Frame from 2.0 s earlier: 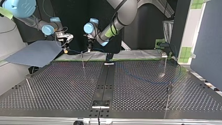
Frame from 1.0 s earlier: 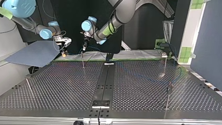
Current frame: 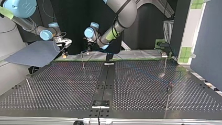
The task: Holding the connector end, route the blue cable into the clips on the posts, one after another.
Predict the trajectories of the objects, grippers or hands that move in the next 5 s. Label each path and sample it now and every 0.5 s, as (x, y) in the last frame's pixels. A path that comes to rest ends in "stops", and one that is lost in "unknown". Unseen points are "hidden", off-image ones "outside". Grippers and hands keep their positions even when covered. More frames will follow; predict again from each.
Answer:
blue cable: (132, 67) (132, 66) (132, 66) (131, 67) (130, 68) (129, 69) (130, 67) (131, 64) (131, 62) stops
robot's left gripper: (87, 53) (89, 57) (92, 60) (92, 62) (94, 63) (97, 64) (92, 61) (90, 60) (91, 53) (88, 51) (86, 50)
robot's right gripper: (66, 55) (65, 55) (65, 56) (65, 57) (62, 60) (59, 61) (61, 62) (63, 62) (64, 61) stops

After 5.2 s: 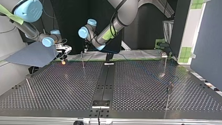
robot's left gripper: (86, 50) (84, 49) (83, 49) (84, 49) (86, 48) (85, 50) (85, 52) (87, 50) (91, 47) (97, 46) (100, 44)

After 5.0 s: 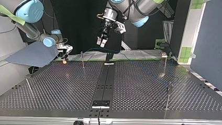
blue cable: (131, 61) (131, 61) (129, 62) (127, 64) (126, 65) stops
robot's left gripper: (100, 44) (107, 40) (113, 32) (120, 23) (123, 19) stops
robot's right gripper: (66, 60) (64, 61) (60, 61) (56, 64) (51, 69) stops

